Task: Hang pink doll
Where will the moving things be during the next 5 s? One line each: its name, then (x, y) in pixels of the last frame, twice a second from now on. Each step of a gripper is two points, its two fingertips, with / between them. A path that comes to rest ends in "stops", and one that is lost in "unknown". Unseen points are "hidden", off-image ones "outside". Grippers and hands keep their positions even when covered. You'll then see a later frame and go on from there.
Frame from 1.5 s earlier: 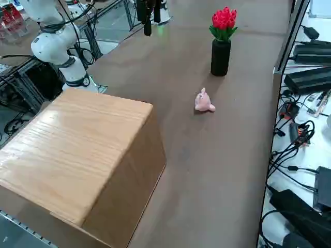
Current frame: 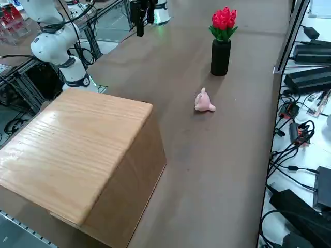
gripper: (140, 36)/(151, 23) (151, 46)/(168, 38) (179, 56)/(198, 53) (185, 69)/(203, 69) (189, 85)/(207, 85) (192, 91)/(210, 90) (193, 94)/(210, 94) (193, 96)/(209, 96) (194, 97)/(209, 97) (199, 98)/(205, 98) (204, 97)/(205, 97)

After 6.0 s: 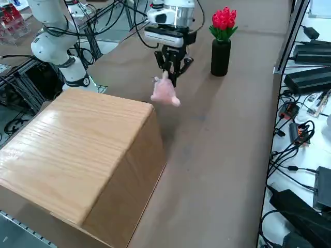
pink plush doll: (164, 91) (160, 94) (158, 97) (161, 101) (161, 104) (159, 106) (157, 107) (160, 107) (160, 108) (161, 110) (160, 113)
gripper: (170, 86)/(171, 86) (163, 88)/(164, 88) (163, 92)/(164, 92) (167, 96)/(168, 96) (165, 99)/(167, 99) (161, 100)/(163, 101) (161, 102)/(162, 102) (163, 102)/(164, 103) (163, 103)/(165, 103) (163, 103)/(165, 104) (160, 104)/(166, 106)

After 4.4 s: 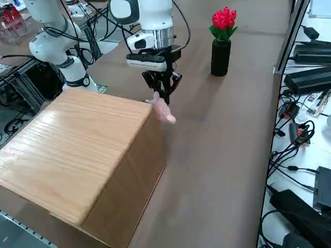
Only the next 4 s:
pink plush doll: (161, 109) (160, 112) (160, 116) stops
gripper: (163, 103)/(165, 104) (162, 104)/(165, 105) (155, 101)/(173, 105) (158, 77)/(182, 78) (155, 54)/(180, 49) (154, 38)/(169, 26) (156, 38)/(167, 27) (145, 33)/(159, 22) (146, 36)/(158, 25)

